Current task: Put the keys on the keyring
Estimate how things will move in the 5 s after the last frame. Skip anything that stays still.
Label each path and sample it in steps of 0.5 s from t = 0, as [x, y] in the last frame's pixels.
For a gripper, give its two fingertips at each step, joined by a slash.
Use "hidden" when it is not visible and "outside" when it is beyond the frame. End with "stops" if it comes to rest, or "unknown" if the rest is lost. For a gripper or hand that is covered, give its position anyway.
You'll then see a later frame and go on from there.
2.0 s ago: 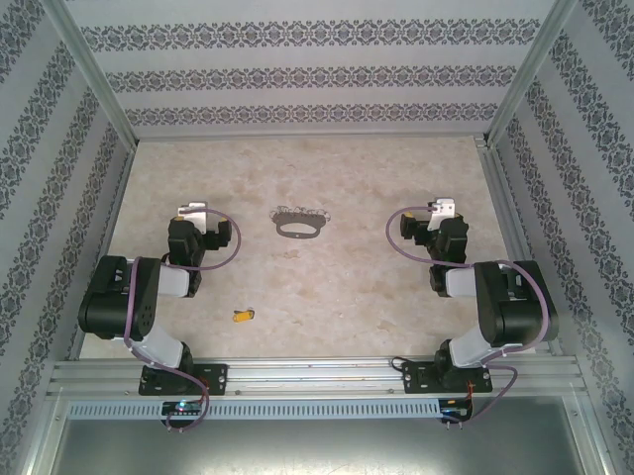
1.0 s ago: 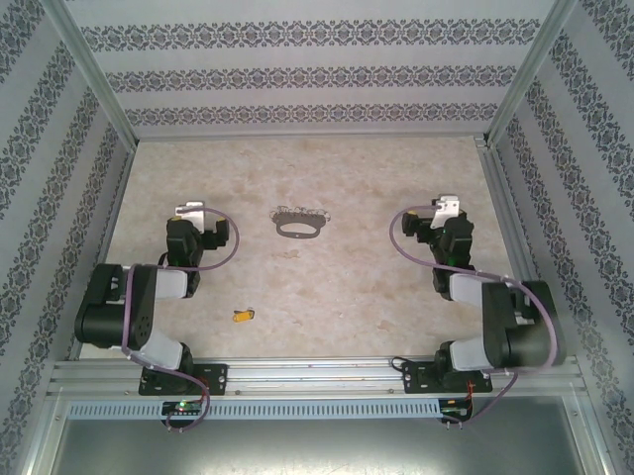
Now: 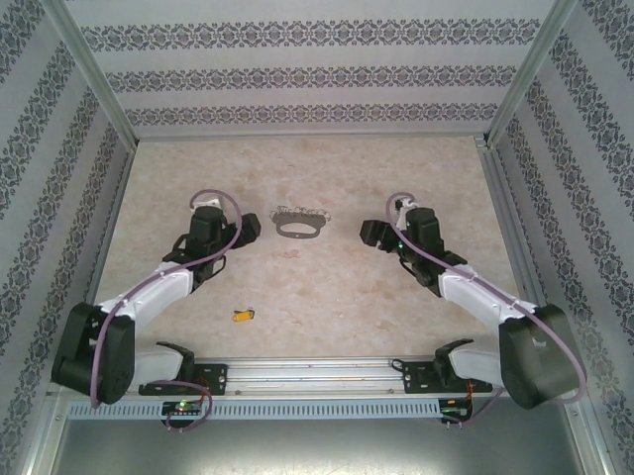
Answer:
metal plate with key rings: [299, 222] [299, 222] [299, 222] [299, 222] hidden [298, 228] [297, 230] [295, 233] [293, 236] [289, 240] [283, 246]
robot's left gripper: [222, 230]/[252, 220] [249, 223]/[280, 217] [278, 220]/[306, 215] [302, 221]/[330, 217] [304, 223]/[332, 220] [296, 239]/[326, 238] [291, 248]/[321, 249] [282, 220]/[315, 221] [252, 223]/[283, 218] stops
robot's right gripper: [365, 225]/[387, 229] [341, 214]/[354, 215] [331, 213]/[345, 215] [343, 212]/[364, 214] [370, 224]/[399, 227] [377, 226]/[405, 233] [355, 239]/[382, 242] [324, 216]/[345, 218] [303, 212]/[322, 214] [300, 226]/[319, 227] [297, 242]/[315, 243]

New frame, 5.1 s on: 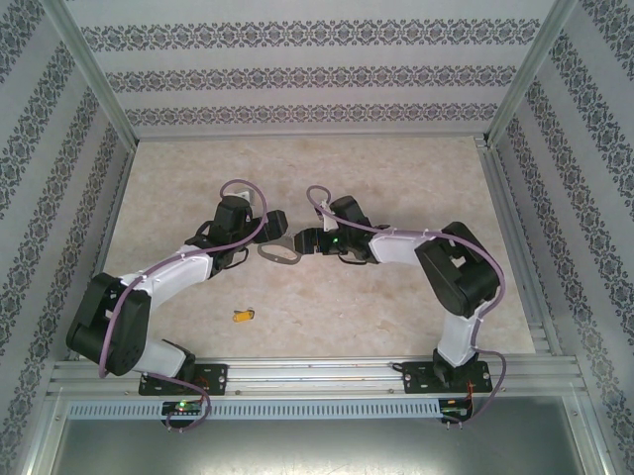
robot's right gripper: [295, 244]/[314, 244] [295, 246]/[313, 244] [294, 246]/[312, 245] [297, 245]/[313, 244] [299, 246]/[315, 244] [299, 250]/[312, 249] [299, 254]/[313, 251] [307, 255]/[316, 253] stops

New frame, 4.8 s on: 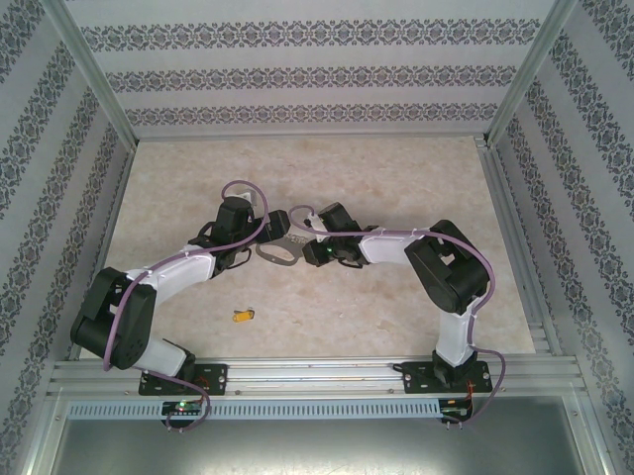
metal plate with key rings: [281, 248] [281, 248] [281, 248] [285, 242] [299, 234] [321, 225] [314, 214] [328, 214] [327, 216] [321, 218] [321, 211]
robot's left gripper: [255, 226]/[284, 219] [255, 226]/[284, 219] [255, 226]/[284, 219] [257, 226]/[285, 219] [266, 199]/[293, 194] [281, 194]/[300, 196] [305, 195]/[313, 197] [316, 191]/[321, 193] [321, 190]/[324, 192] [325, 191]/[327, 193] [326, 190]/[328, 191]
robot's right gripper: [306, 254]/[311, 252] [306, 254]/[311, 252] [306, 253]/[310, 252] [309, 250]/[309, 250] [320, 214]/[320, 214] [332, 202]/[332, 202] [330, 202]/[330, 202] [331, 199]/[331, 199] [330, 195]/[330, 195] [330, 191]/[330, 191] [331, 189]/[331, 189]

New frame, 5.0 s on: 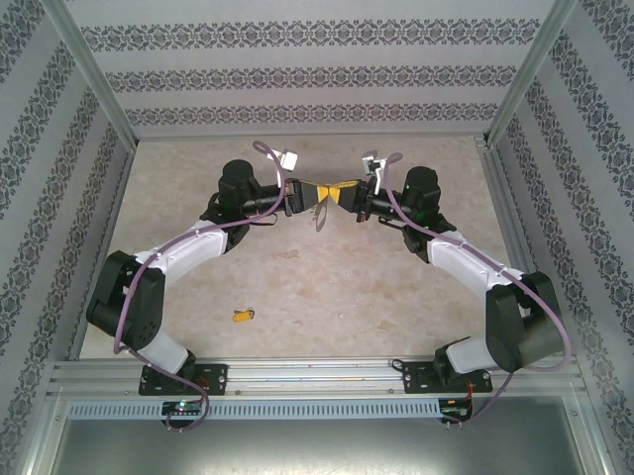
metal plate with key rings: [321, 211] [324, 220] [324, 218] [329, 209] [335, 208] [313, 188] [286, 160] [276, 148] stops
robot's left gripper: [326, 190]/[328, 191] [329, 193]/[329, 193] [317, 194]/[318, 194] [327, 194]/[327, 194] [323, 186]/[324, 186] [309, 160]/[309, 160] [278, 142]/[278, 142] [256, 120]/[256, 120] stops
robot's right gripper: [331, 189]/[331, 189] [336, 188]/[341, 184] [365, 186]/[383, 189] [379, 200]/[403, 210] [362, 216]/[382, 217] [316, 266]/[331, 259] [278, 288]/[294, 280] [245, 304]/[259, 294] [243, 315]/[253, 305] [245, 313]/[252, 306] [257, 302]/[258, 302]

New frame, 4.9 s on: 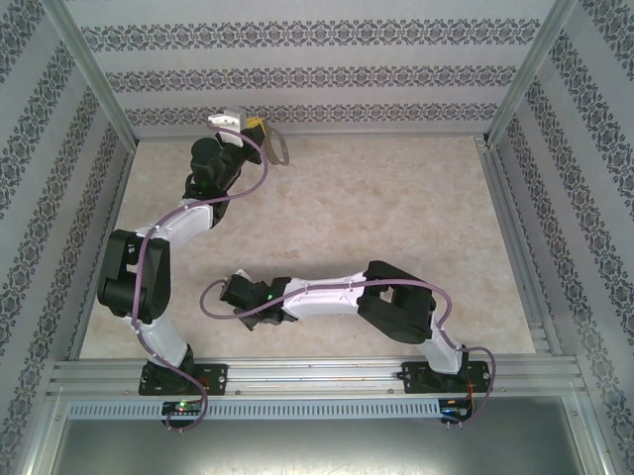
metal plate with key rings: [275, 145] [272, 144] [283, 158] [295, 169] [306, 179] [305, 179] [303, 179] [303, 182] [305, 188] [307, 194] [316, 216]
key with yellow tag: hidden [296, 300] [324, 270] [325, 271] [326, 271] [326, 271] [327, 271] [336, 262] [358, 240] [379, 218] [369, 217]
robot's left gripper: [259, 120]/[259, 120] [260, 119]/[260, 119] [277, 134]/[277, 134] [292, 151]/[292, 151] [292, 153]/[293, 153] [292, 154]/[292, 154] [292, 154]/[292, 154] [292, 154]/[292, 154] [292, 154]/[292, 154] [301, 173]/[301, 173] [314, 198]/[314, 198]
robot's right gripper: [251, 304]/[251, 304] [290, 283]/[290, 283] [332, 262]/[333, 262] [335, 262]/[336, 262] [331, 264]/[341, 261] [330, 265]/[339, 263] [333, 265]/[339, 264] [334, 265]/[336, 265] [344, 252]/[344, 252] [379, 214]/[379, 214] [374, 209]/[374, 209]

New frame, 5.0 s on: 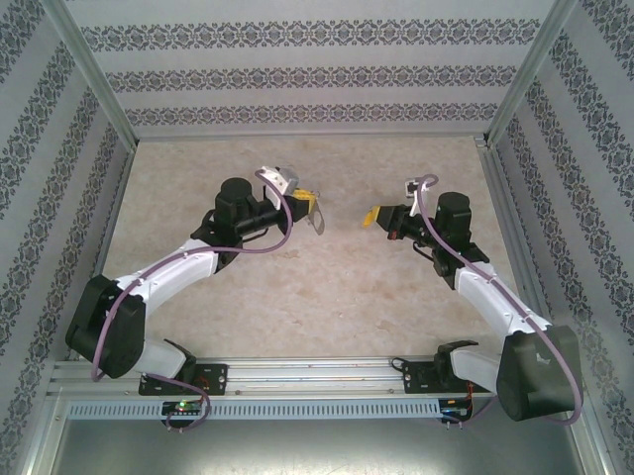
metal plate with key rings: [316, 216] [325, 232] [330, 235] [335, 239] [337, 237] [337, 234] [338, 236] [339, 237] [339, 232] stops
key with yellow tag: [369, 217] [371, 220] [361, 219] [351, 219] [342, 222] stops
robot's left gripper: [314, 198]/[314, 198] [327, 209]/[327, 210] [335, 215]/[335, 215] [335, 214]/[335, 215] [337, 216]/[337, 216] [337, 216]/[337, 216] [338, 215]/[338, 216] [338, 211]/[339, 212] stops
robot's right gripper: [374, 209]/[374, 209] [372, 213]/[372, 213] [361, 215]/[361, 215] [348, 215]/[348, 215] [343, 212]/[343, 212] [345, 213]/[345, 213] [348, 214]/[348, 214] [346, 216]/[346, 216] [356, 216]/[361, 212] [357, 211]/[363, 205] [346, 212]/[350, 206]

